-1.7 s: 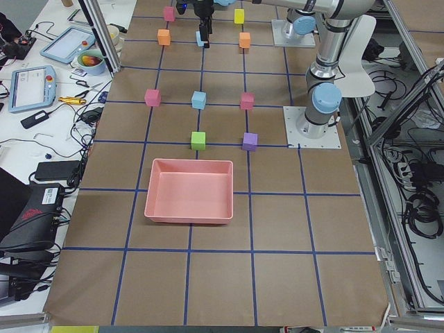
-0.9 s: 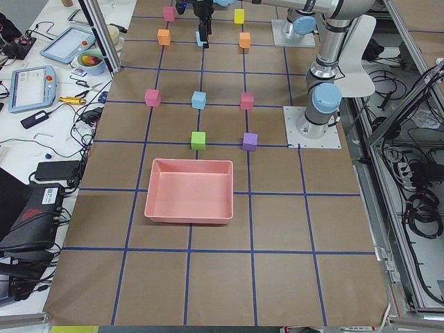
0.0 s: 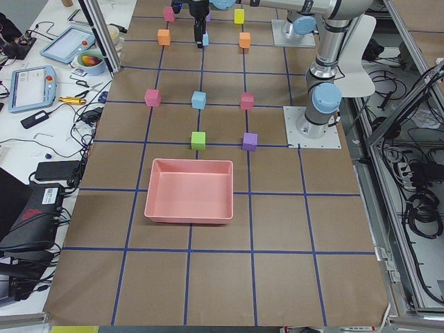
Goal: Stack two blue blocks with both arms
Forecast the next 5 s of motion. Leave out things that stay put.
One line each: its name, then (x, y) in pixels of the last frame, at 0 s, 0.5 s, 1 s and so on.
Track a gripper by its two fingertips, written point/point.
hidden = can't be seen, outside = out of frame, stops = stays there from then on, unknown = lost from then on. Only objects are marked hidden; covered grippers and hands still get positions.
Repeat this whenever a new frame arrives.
light blue block: (199, 100) (199, 100) (199, 100) (199, 100) (199, 100) (199, 100) (199, 100) (199, 100) (199, 100) (197, 94) (194, 86)
light blue block: (203, 39) (203, 39) (203, 39) (203, 39) (203, 39) (203, 39) hidden hidden (187, 35) (186, 43) (184, 54)
robot's left gripper: (200, 49)/(203, 35) (200, 49)/(203, 36) (202, 51)/(204, 38) (201, 51)/(204, 38) (201, 54)/(204, 40) (201, 64)/(203, 50) (200, 85)/(201, 72) (200, 101)/(202, 88) (201, 107)/(203, 95) (198, 104)/(200, 96) (194, 94)/(196, 86)
robot's right gripper: outside outside outside (200, 8)/outside (196, 29)/(194, 19) (201, 37)/(199, 28) (203, 40)/(201, 31) (202, 38)/(201, 33) (191, 33)/(191, 28) (181, 47)/(182, 42) (181, 60)/(182, 55)

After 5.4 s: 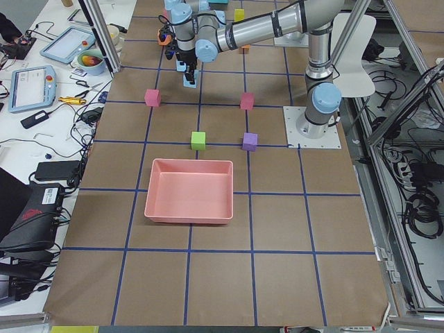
light blue block: (191, 79) (188, 75) (184, 71) (182, 65) (182, 57) stops
robot's left gripper: (193, 85)/(195, 78) (192, 85)/(194, 78) (187, 80)/(189, 73) (184, 73)/(185, 66) (182, 62)/(183, 55) (187, 59)/(188, 52) (186, 59)/(187, 53) (185, 62)/(186, 56) (185, 62)/(186, 56) (184, 61)/(185, 55) (183, 62)/(185, 52)
robot's right gripper: (182, 65)/(184, 60) (183, 67)/(184, 61) (182, 66)/(184, 57) (179, 47)/(182, 38) (186, 14)/(189, 5) outside outside outside stops

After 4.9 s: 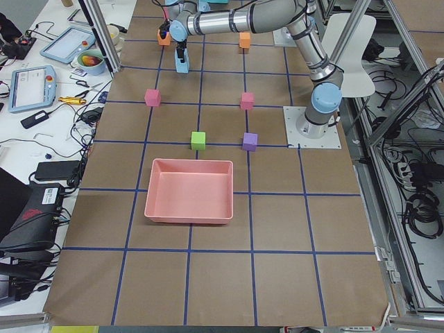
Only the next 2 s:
robot's left gripper: (183, 63)/(185, 52) (184, 57)/(186, 46) (192, 42)/(193, 29) (199, 41)/(201, 28) (207, 50)/(208, 37)

